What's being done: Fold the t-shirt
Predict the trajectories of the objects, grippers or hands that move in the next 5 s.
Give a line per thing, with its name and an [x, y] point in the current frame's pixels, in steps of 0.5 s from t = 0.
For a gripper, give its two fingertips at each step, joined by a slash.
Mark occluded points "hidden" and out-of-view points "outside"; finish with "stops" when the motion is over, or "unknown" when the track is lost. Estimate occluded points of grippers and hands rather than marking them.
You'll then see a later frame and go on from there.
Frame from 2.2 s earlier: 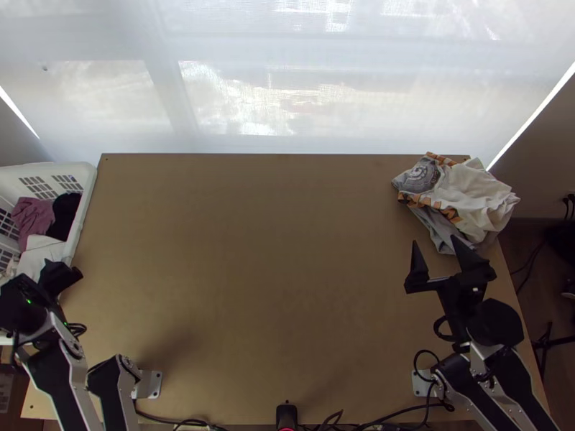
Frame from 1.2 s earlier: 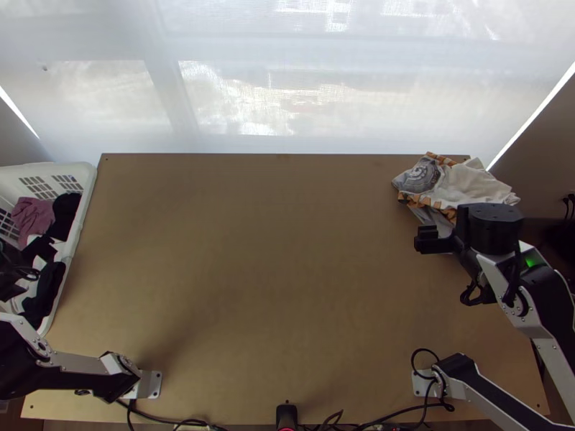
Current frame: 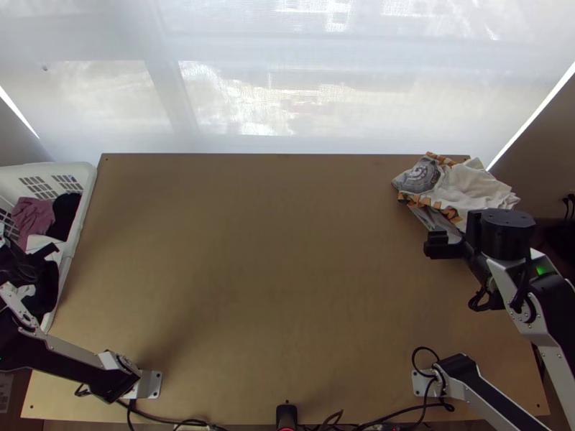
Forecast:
black t-shirt: [34, 287] [27, 260] [103, 193] [229, 226] [238, 240] [246, 255] [250, 260] stops
robot's left gripper: [39, 279]/[39, 279] [9, 205]/[9, 205] [94, 130]/[94, 130] [235, 176]/[235, 176] [271, 247]/[295, 269] [201, 222]/[235, 234] [144, 239]/[178, 240] [124, 247]/[156, 244] [133, 248]/[145, 247] [140, 247]/[140, 247] [138, 247]/[138, 247]
robot's right gripper: [433, 226]/[477, 222] [434, 224]/[478, 222] [440, 224]/[485, 222] [447, 226]/[493, 224] [455, 230]/[502, 229] [456, 233]/[503, 233] [449, 233]/[496, 230] [439, 237]/[484, 231] [434, 243]/[478, 235] stops

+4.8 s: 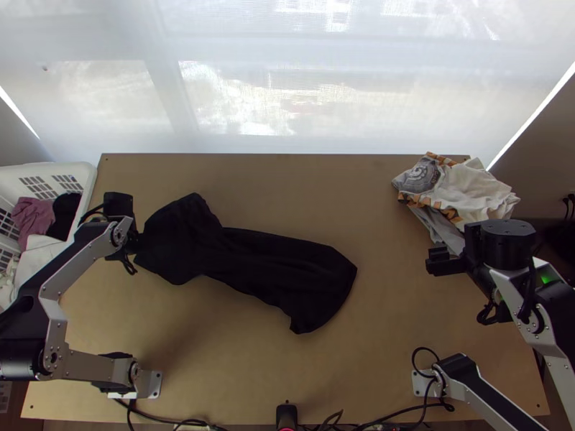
black t-shirt: [250, 260] [250, 260] [250, 260] [252, 260] [256, 261] [263, 261] [279, 265] [275, 267] stops
robot's left gripper: [140, 247]/[140, 247] [137, 250]/[139, 249] [143, 255]/[153, 249] [151, 258]/[164, 251] [173, 245]/[173, 245] [238, 211]/[238, 211] [323, 227]/[323, 227] [309, 234]/[336, 252] [232, 213]/[261, 220] [186, 228]/[216, 229] [180, 233]/[211, 234]
robot's right gripper: [433, 242]/[477, 234] [435, 244]/[479, 236] [436, 245]/[480, 237] [437, 245]/[481, 237] [437, 244]/[481, 237] [435, 244]/[479, 236] [428, 241]/[471, 230] [426, 238]/[469, 227] [385, 255]/[419, 234] [345, 280]/[370, 259] [337, 296]/[360, 277]

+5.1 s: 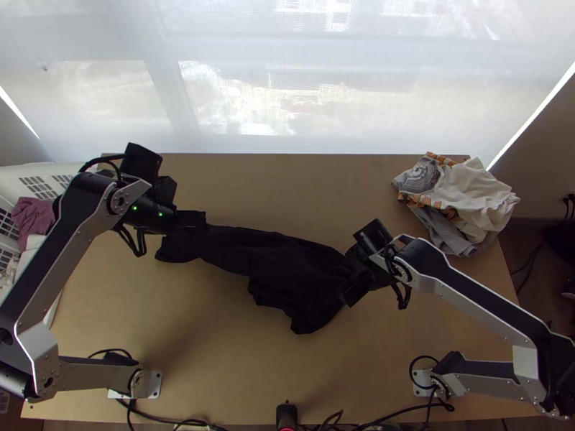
black t-shirt: [273, 268] [273, 266] [281, 258] [301, 238] [317, 223] [319, 222] [319, 223] [319, 224] [323, 223] [324, 213] [309, 185]
robot's left gripper: [180, 233]/[210, 234] [178, 238]/[208, 240] [177, 245]/[208, 248] [176, 250]/[206, 253] [206, 271]/[233, 286] [265, 273]/[287, 297] [272, 278]/[293, 302] [273, 277]/[291, 298] [277, 278]/[277, 278] [259, 248]/[259, 248] [190, 180]/[190, 180]
robot's right gripper: [337, 295]/[358, 277] [344, 273]/[346, 272] [340, 212]/[341, 211] [353, 144]/[354, 143] [370, 120]/[372, 119] [372, 117]/[373, 116] [377, 123]/[378, 123] [384, 128]/[385, 128] [393, 130]/[395, 130] [404, 128]/[405, 127] [445, 102]/[446, 102]

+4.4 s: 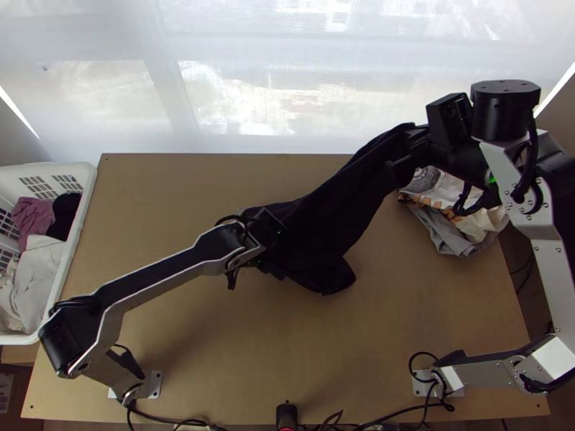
black t-shirt: [327, 219] [312, 191] [298, 162] [282, 164] [272, 193] [283, 249] [283, 283] [261, 273] [262, 260] [269, 247] [266, 236]
robot's left gripper: [267, 259]/[267, 259] [207, 196]/[207, 196] [124, 118]/[124, 118] [7, 75]/[7, 75] outside outside [50, 278]/[50, 278] [72, 229]/[72, 229] [90, 209]/[90, 209] [139, 176]/[139, 176] [155, 153]/[155, 153]
robot's right gripper: [400, 130]/[401, 129] [434, 108]/[436, 108] [471, 86]/[472, 86] [529, 53]/[531, 52] outside outside [517, 214]/[518, 213] [432, 182]/[434, 182] [402, 169]/[403, 169] [389, 153]/[390, 153] [370, 142]/[371, 141]

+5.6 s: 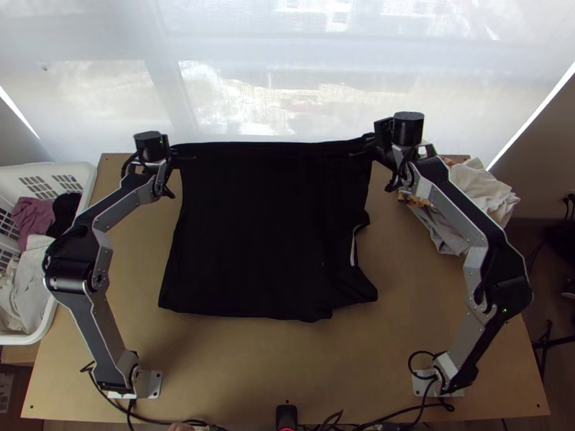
black t-shirt: [268, 229] [268, 232] [268, 233] [268, 234] [268, 235] [268, 241] [268, 247] [268, 252] stops
robot's left gripper: [171, 149]/[171, 149] [180, 154]/[180, 154] [184, 152]/[184, 152] [186, 151]/[186, 151] [177, 156]/[177, 156] [173, 167]/[173, 167] [173, 185]/[173, 185] [172, 199]/[172, 199] [174, 209]/[174, 209] [179, 218]/[179, 218] [181, 226]/[181, 226]
robot's right gripper: [364, 136]/[365, 136] [356, 140]/[357, 140] [352, 142]/[353, 142] [349, 142]/[350, 142] [355, 152]/[356, 152] [356, 167]/[357, 167] [358, 183]/[359, 183] [351, 202]/[352, 202] [350, 220]/[350, 219] [356, 230]/[357, 230] [356, 238]/[357, 238]

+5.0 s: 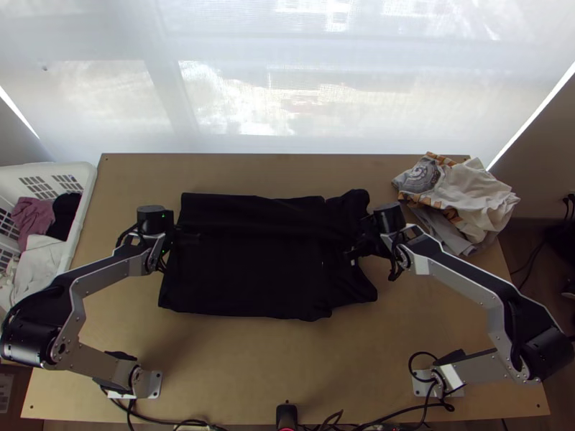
robot's left gripper: [181, 226]/[181, 226] [179, 229]/[179, 229] [178, 235]/[178, 235] [167, 236]/[187, 239] [153, 271]/[178, 275] [152, 294]/[172, 298] [159, 304]/[170, 306] [169, 298]/[169, 298] [167, 287]/[167, 287] stops
robot's right gripper: [356, 238]/[357, 238] [356, 238]/[356, 238] [359, 244]/[359, 244] [346, 246]/[373, 233] [351, 237]/[380, 224] [356, 243]/[385, 230] [357, 248]/[386, 234] [345, 285]/[370, 262] [332, 325]/[348, 296] [319, 336]/[331, 308] [313, 327]/[317, 316]

